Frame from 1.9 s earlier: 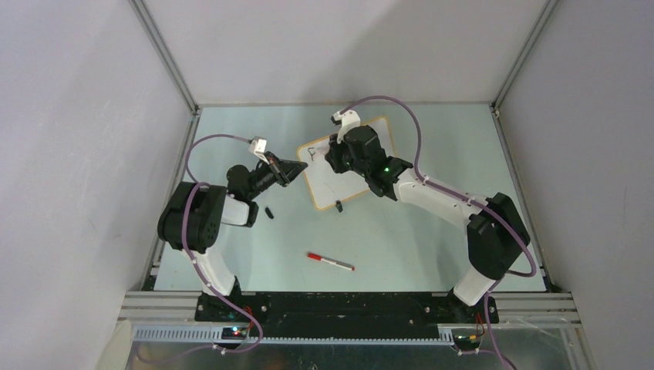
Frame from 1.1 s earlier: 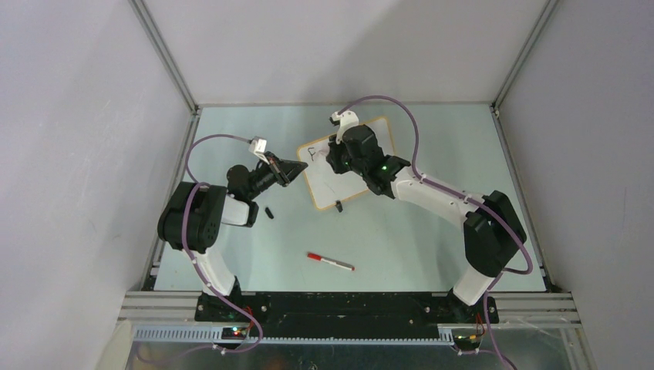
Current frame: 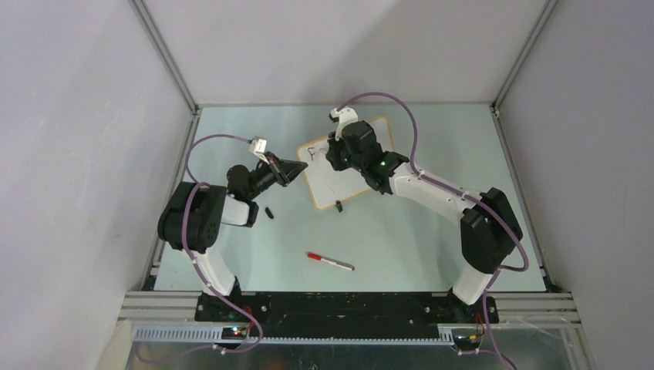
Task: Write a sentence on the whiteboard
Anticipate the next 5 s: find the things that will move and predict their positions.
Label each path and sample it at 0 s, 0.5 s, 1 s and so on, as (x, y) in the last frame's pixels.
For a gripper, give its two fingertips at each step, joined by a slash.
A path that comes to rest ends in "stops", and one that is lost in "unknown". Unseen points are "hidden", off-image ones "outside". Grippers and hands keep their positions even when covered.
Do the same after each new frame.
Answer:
robot's right gripper: (329, 155)/(331, 154) (326, 156)/(328, 155) (328, 159)/(329, 158) (330, 158)/(332, 157) (330, 157)/(332, 156) (330, 154)/(332, 154) (330, 155)/(332, 154) (332, 157)/(333, 157) (333, 156)/(335, 155) (336, 143)/(338, 142) (335, 147)/(337, 147)

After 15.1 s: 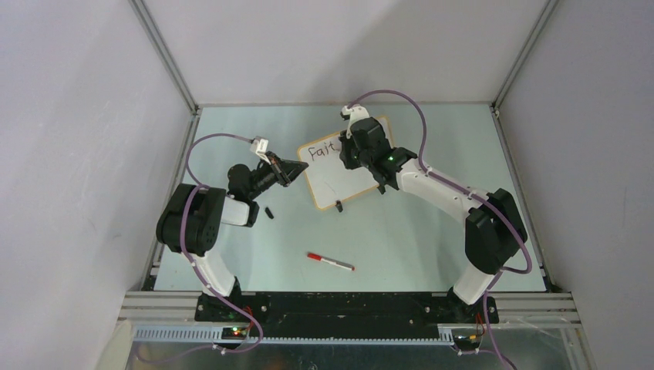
black-ink marker: (342, 153) (344, 153) (345, 151) (345, 144) (347, 141) (347, 142) (346, 143) (345, 144) (346, 146) stops
robot's right gripper: (343, 155)/(345, 154) (345, 154)/(346, 154) (345, 153)/(347, 153) (343, 143)/(345, 143) (347, 140)/(348, 140) (346, 142)/(348, 141) (346, 144)/(347, 144) (346, 145)/(347, 145) (346, 148)/(348, 147) (348, 153)/(349, 153) (348, 153)/(349, 153)

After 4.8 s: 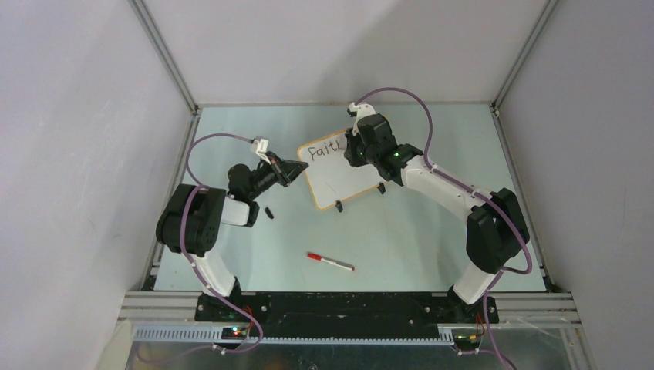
black-ink marker: (347, 151) (346, 148) (347, 146) (348, 145) (348, 148) (348, 150) (354, 153) (358, 150) stops
robot's left gripper: (307, 163)/(307, 163) (307, 164)/(307, 164) (307, 164)/(307, 164) (307, 164)/(307, 164) (307, 164)/(307, 164) (307, 164)/(307, 164) (307, 163)/(307, 163) (312, 162)/(312, 162) (313, 161)/(314, 162) (302, 168)/(317, 175) (287, 169)/(305, 176)
robot's right gripper: (348, 153)/(349, 153) (346, 148)/(348, 148) (347, 147)/(349, 147) (349, 146)/(351, 146) (349, 149)/(351, 148) (349, 151)/(351, 151) (354, 156)/(355, 156) (357, 150)/(359, 149) stops

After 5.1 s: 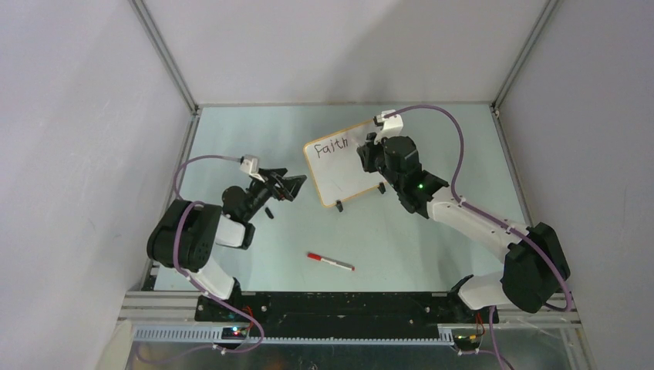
black-ink marker: (362, 149) (367, 150) (367, 150) (364, 150) (362, 150) (351, 156) (356, 158) (358, 159) (352, 161) stops
robot's left gripper: (287, 168)/(304, 175) (293, 162)/(309, 170) (298, 160)/(312, 166) (306, 160)/(314, 164) (310, 161)/(312, 162) stops
robot's right gripper: (360, 148)/(362, 148) (366, 148)/(368, 148) (366, 148)/(368, 147) (363, 147)/(365, 147) (361, 147)/(363, 147) (350, 153)/(352, 153) (349, 160)/(351, 160) (357, 160)/(358, 159) (350, 161)/(351, 160) stops

